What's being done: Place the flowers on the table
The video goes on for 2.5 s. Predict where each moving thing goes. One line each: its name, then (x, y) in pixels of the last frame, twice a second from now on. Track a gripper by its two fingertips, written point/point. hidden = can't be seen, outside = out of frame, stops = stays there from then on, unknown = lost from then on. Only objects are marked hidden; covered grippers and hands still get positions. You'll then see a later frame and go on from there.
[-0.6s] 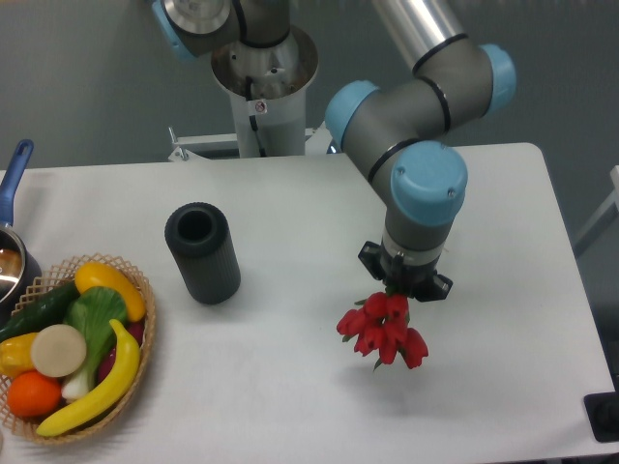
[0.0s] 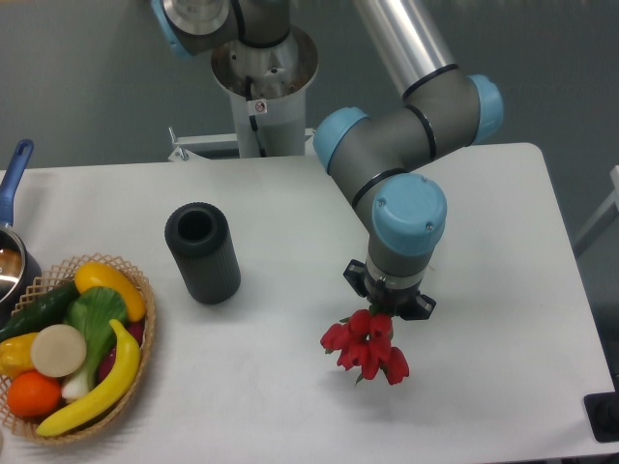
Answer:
red tulip bouquet: (381, 312) (365, 317) (351, 320) (347, 324) (345, 329) (343, 332)
gripper: (391, 314)/(377, 307) (374, 318)/(360, 310) (365, 324)/(347, 314) (359, 330)/(328, 312) (369, 331)/(320, 307) (387, 310)/(335, 289)

